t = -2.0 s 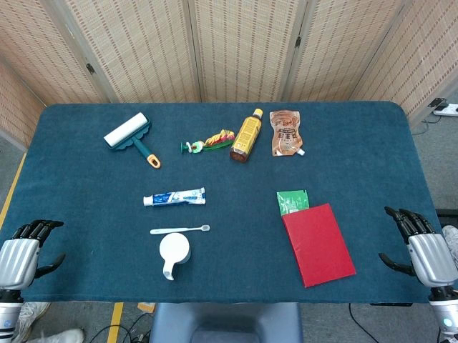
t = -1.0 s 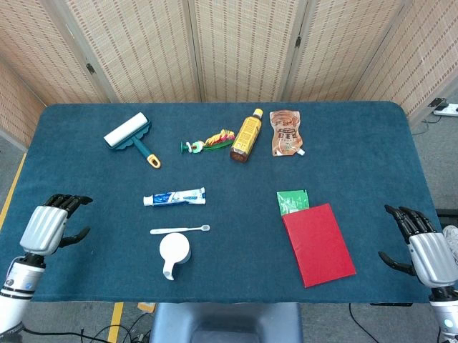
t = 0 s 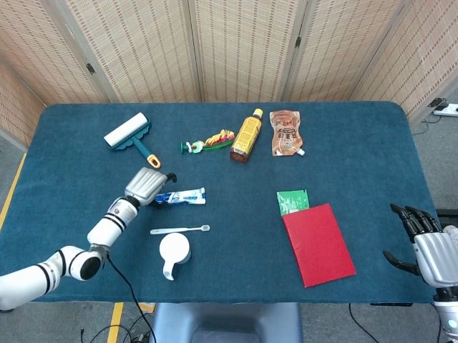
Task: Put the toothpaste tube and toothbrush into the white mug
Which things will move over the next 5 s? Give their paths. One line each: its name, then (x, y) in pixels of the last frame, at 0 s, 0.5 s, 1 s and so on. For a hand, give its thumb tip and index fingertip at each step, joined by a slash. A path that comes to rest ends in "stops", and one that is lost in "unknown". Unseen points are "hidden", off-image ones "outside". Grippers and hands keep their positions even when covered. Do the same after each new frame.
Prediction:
blue and white toothpaste tube: (175, 198) (175, 198) (178, 200) (178, 200) (176, 196) (167, 194) (151, 212) (151, 236) (156, 245) (161, 245) (165, 243)
left hand: (163, 204)/(175, 182) (183, 206)/(183, 186) (185, 216)/(192, 195) (180, 211)/(188, 194) (178, 205)/(183, 190) (166, 203)/(168, 187) (150, 220)/(153, 205) (151, 245)/(155, 228) (155, 255)/(161, 238) (156, 254)/(167, 233) (143, 236)/(156, 209)

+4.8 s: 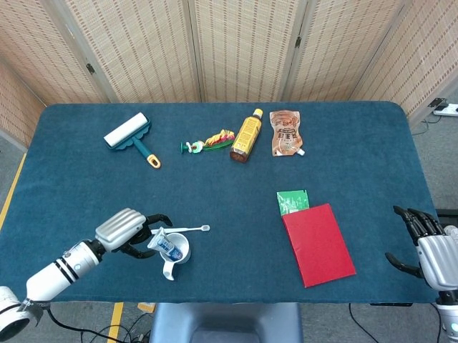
left hand: (155, 252)/(172, 225) (128, 218)/(137, 191) (120, 200)/(125, 178) (137, 217)/(145, 195) (146, 232)/(162, 203) (155, 237)/(171, 208) (155, 232)/(174, 202) (160, 229)/(177, 209) (165, 226)/(180, 216) (169, 226)/(183, 219) (174, 229)/(185, 223)

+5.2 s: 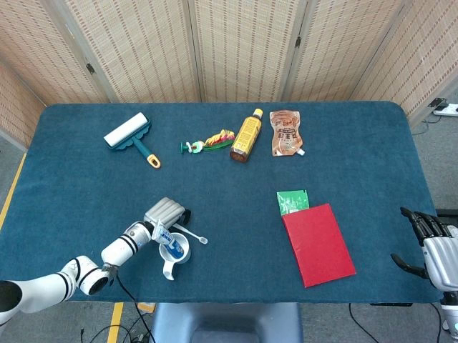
white toothbrush: (182, 229) (182, 227) (181, 219) (155, 191) (130, 196) (124, 217) (134, 236) (147, 247) (152, 247) stops
left hand: (175, 229)/(185, 224) (175, 229)/(185, 224) (175, 224)/(183, 217) (155, 196)/(157, 188) (134, 199)/(136, 192) (129, 219)/(130, 211) (139, 242)/(141, 234) (150, 252)/(152, 244) (155, 252)/(155, 243) stops
right hand: (391, 254)/(401, 208) (392, 254)/(401, 207) (391, 253)/(399, 207) (387, 252)/(395, 205) (382, 247)/(388, 200) (382, 245)/(387, 197) stops

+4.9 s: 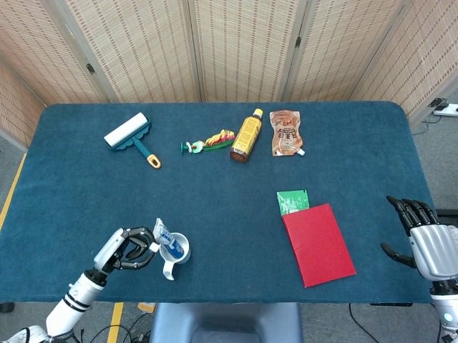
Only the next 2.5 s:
white toothbrush: (150, 247) (158, 246) (163, 246) (166, 244) (174, 238) (173, 235)
left hand: (153, 252)/(153, 242) (159, 252)/(159, 240) (163, 252)/(163, 241) (164, 253)/(167, 237) (160, 254)/(167, 230) (140, 241)/(145, 219)

